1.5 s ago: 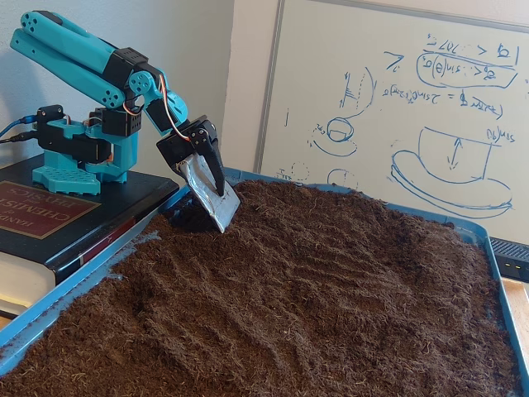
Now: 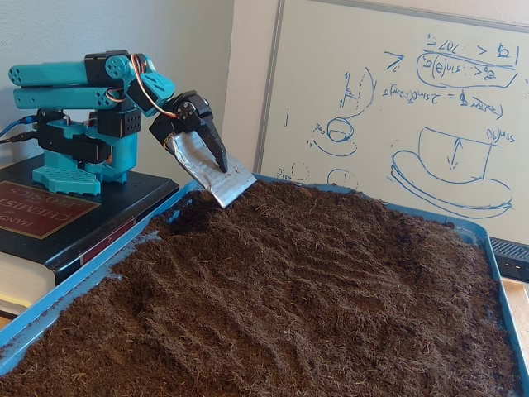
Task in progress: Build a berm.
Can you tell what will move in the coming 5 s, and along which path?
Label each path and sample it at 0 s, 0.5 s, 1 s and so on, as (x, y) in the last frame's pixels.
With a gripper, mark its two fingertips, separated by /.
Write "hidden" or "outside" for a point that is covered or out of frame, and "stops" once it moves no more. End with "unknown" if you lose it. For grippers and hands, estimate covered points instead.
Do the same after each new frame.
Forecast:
silver metal scoop: (212, 168) (201, 162) (190, 156) (195, 160) (204, 167) (212, 174) (222, 183) (236, 185) (254, 188) (271, 183) (287, 170)
black robot gripper: (226, 173)/(219, 176) (211, 169)/(204, 171) (197, 166)/(190, 165) (201, 170)/(194, 168) (210, 176)/(202, 174) (218, 182)/(211, 180) (229, 195)/(221, 192) (244, 198)/(237, 195) (264, 200)/(256, 198) (281, 194)/(273, 192) (296, 177)/(288, 177)

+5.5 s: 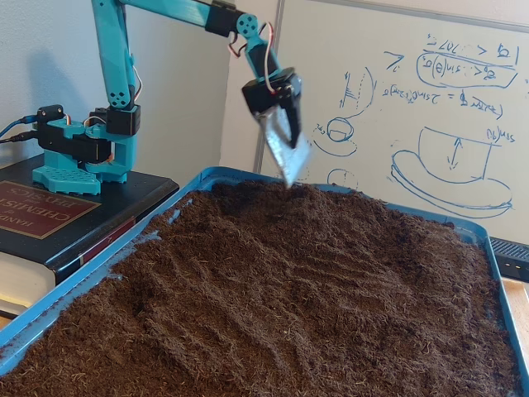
silver metal scoop: (285, 145) (222, 170) (212, 187) (208, 202) (231, 204) (258, 198) (263, 194) (261, 186) (250, 171) (238, 156) (222, 178)
black robot gripper: (293, 149)/(286, 151) (227, 179)/(220, 176) (217, 197)/(210, 194) (213, 213)/(206, 209) (237, 217)/(230, 212) (265, 212)/(257, 208) (270, 209)/(262, 205) (268, 200)/(260, 197) (254, 183)/(247, 180) (241, 166)/(235, 163) (227, 188)/(220, 184)

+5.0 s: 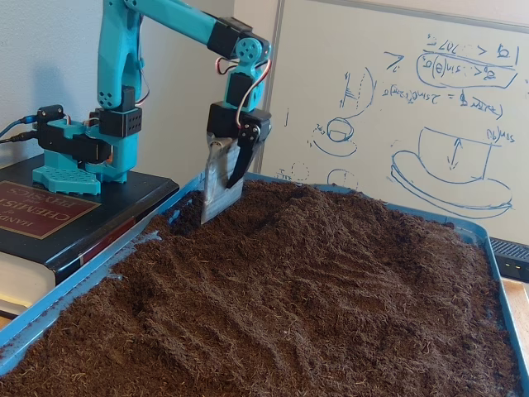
silver metal scoop: (222, 178) (203, 198) (196, 219) (205, 227) (220, 233) (238, 233) (247, 218) (242, 185) (237, 152) (213, 178) (196, 227)
black robot gripper: (227, 188)/(220, 184) (209, 205)/(202, 201) (202, 227)/(194, 223) (210, 240)/(203, 235) (227, 245)/(219, 240) (246, 244)/(238, 240) (254, 229)/(246, 225) (247, 196)/(239, 193) (241, 164)/(233, 160) (218, 187)/(211, 183) (203, 232)/(195, 227)

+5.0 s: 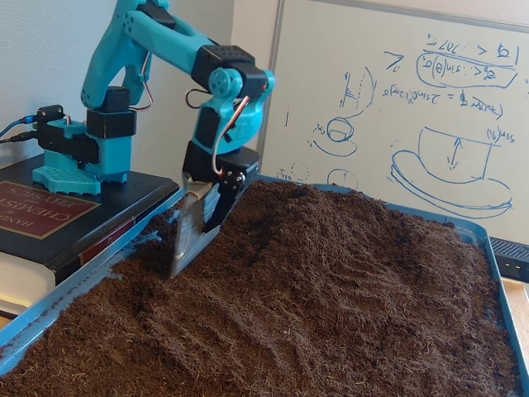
silver metal scoop: (196, 227) (175, 236) (185, 241) (201, 246) (218, 251) (228, 246) (239, 242) (252, 223) (270, 179) (320, 159) (352, 171)
black robot gripper: (203, 232)/(195, 227) (184, 241)/(176, 236) (194, 248)/(185, 243) (210, 255)/(201, 250) (227, 261)/(217, 256) (236, 259)/(227, 254) (245, 256)/(236, 251) (258, 237)/(249, 232) (277, 191)/(268, 188) (330, 166)/(322, 166) (363, 175)/(355, 177)

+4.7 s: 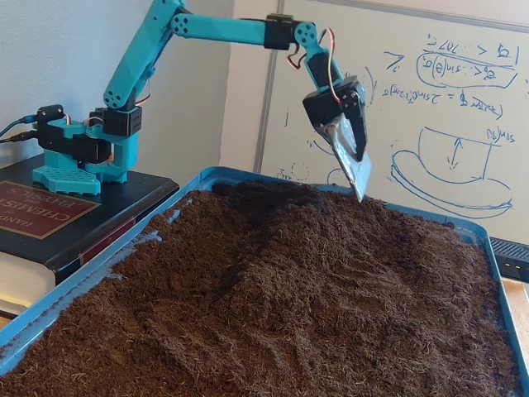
silver metal scoop: (349, 156) (354, 180) (359, 204) (359, 219) (348, 222) (345, 214) (358, 200) (371, 186) (361, 200) (346, 221) (330, 241)
black robot gripper: (360, 161)/(353, 164) (364, 184)/(357, 186) (368, 206)/(361, 209) (368, 222)/(361, 224) (359, 228)/(351, 230) (354, 221)/(347, 222) (368, 205)/(361, 207) (382, 189)/(375, 192) (372, 204)/(365, 207) (356, 227)/(349, 228) (340, 249)/(333, 250)

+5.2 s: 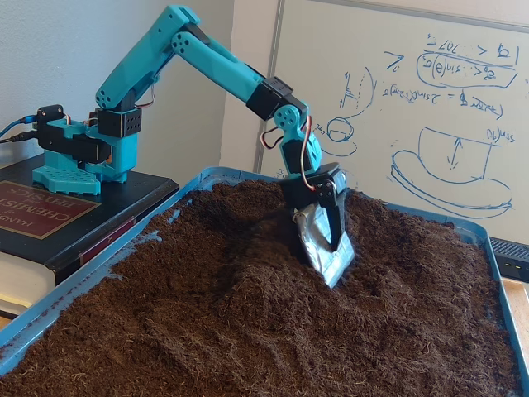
silver metal scoop: (325, 244) (344, 186) (388, 164) (355, 246) (342, 286) (340, 290) (321, 283) (293, 266) (296, 213) (289, 180) (262, 173)
black robot gripper: (334, 251)/(326, 251) (354, 193)/(346, 194) (404, 165)/(397, 170) (369, 249)/(361, 253) (356, 289)/(348, 292) (355, 295)/(346, 297) (334, 289)/(326, 289) (304, 273)/(296, 272) (309, 222)/(301, 223) (302, 188)/(294, 190) (272, 179)/(264, 179)

